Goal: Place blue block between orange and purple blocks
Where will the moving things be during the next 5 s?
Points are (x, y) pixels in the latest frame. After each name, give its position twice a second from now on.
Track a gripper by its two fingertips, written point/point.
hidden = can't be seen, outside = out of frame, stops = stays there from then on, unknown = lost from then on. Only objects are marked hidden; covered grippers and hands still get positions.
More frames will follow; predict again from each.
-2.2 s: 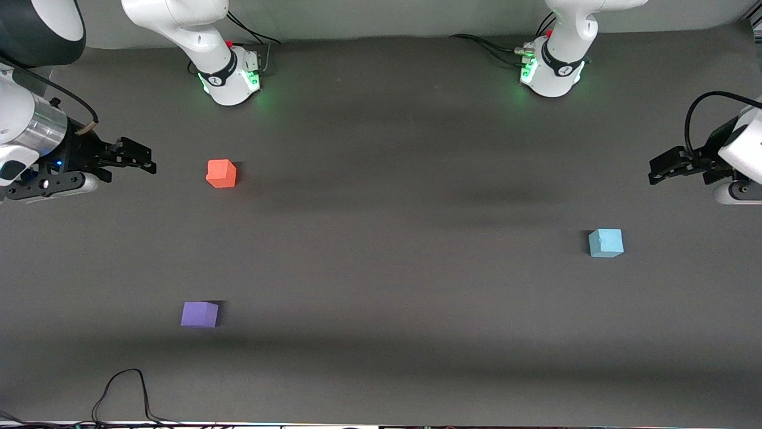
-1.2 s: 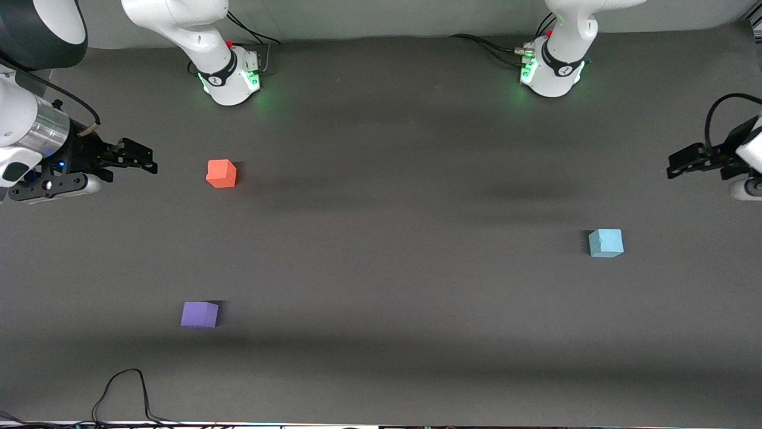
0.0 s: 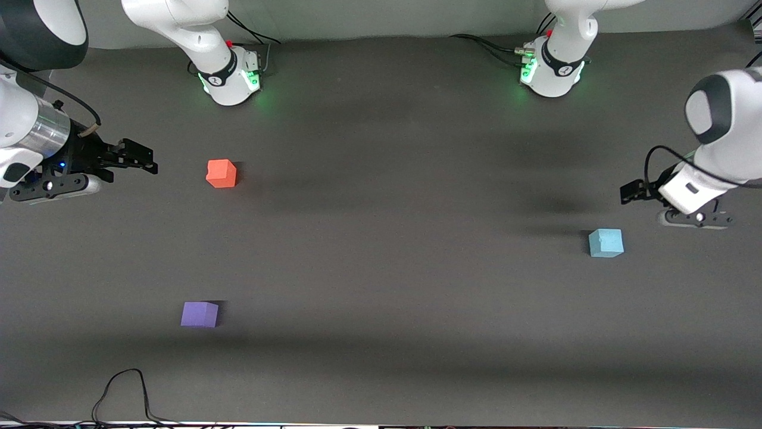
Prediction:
light blue block: (606, 243) (606, 243) (606, 243) (610, 245) (614, 247) (544, 231) (470, 213) (410, 203) (382, 209) (357, 214) (357, 214)
robot's left gripper: (625, 200)/(664, 202) (606, 225)/(642, 228) (592, 236)/(625, 240) (592, 238)/(616, 241) (603, 242)/(623, 244) (641, 218)/(667, 220) (502, 214)/(526, 210) (374, 203)/(393, 200) (347, 211)/(365, 209) (342, 213)/(369, 210) (369, 227)/(407, 218)

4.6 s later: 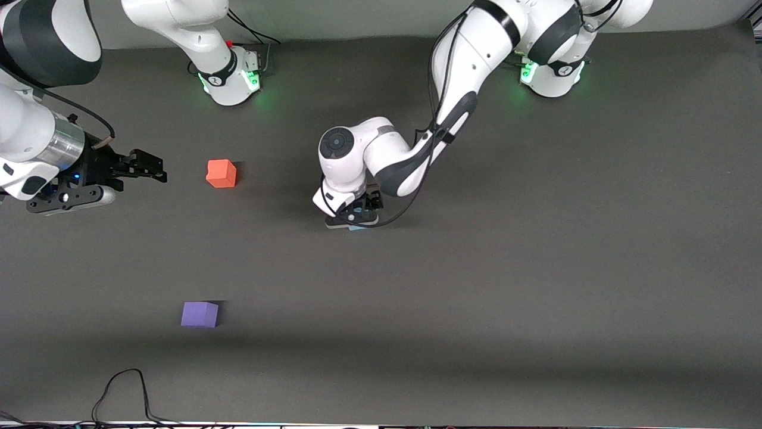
light blue block: (357, 214) (357, 214) (357, 214) (357, 214) (357, 214) (357, 214) (357, 214) (357, 214) (359, 215) (351, 211) (329, 199)
robot's left gripper: (341, 215)/(371, 212) (395, 225)/(434, 216) (561, 207)/(605, 200) (650, 197)/(695, 194) (652, 204)/(699, 201) (649, 204)/(698, 201) (648, 187)/(697, 186) (648, 182)/(698, 181) (648, 178)/(699, 178) (645, 178)/(695, 178) (642, 177)/(692, 178)
robot's right gripper: (125, 187)/(165, 178) (128, 187)/(168, 178) (205, 161)/(246, 154) (295, 129)/(336, 122) (308, 161)/(345, 158) (329, 181)/(361, 179) (341, 194)/(371, 192) (341, 205)/(370, 204) (349, 215)/(374, 213) (347, 219)/(365, 218) (328, 206)/(349, 205)

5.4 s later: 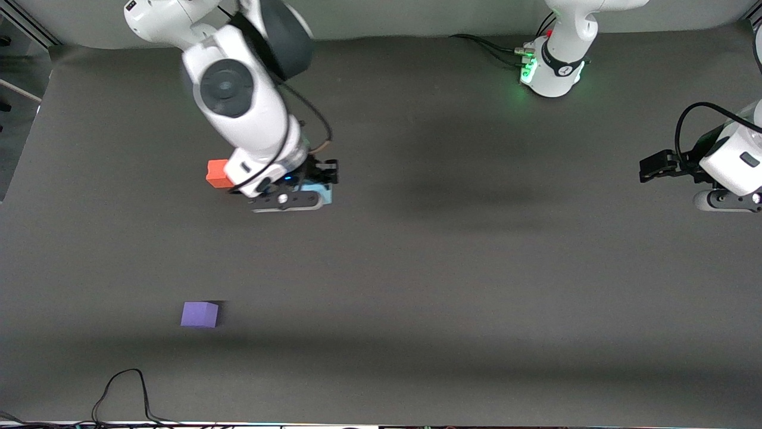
light blue block: (313, 191) (185, 200) (153, 212) (186, 225) (207, 235) stops
robot's right gripper: (301, 187)/(325, 185) (177, 207)/(201, 203) (135, 213)/(155, 209) (183, 227)/(201, 225) (202, 236)/(218, 233) (196, 241)/(221, 235) (192, 242)/(221, 236) (184, 234)/(219, 227) (150, 207)/(189, 196) (127, 193)/(167, 179) (119, 183)/(159, 172)

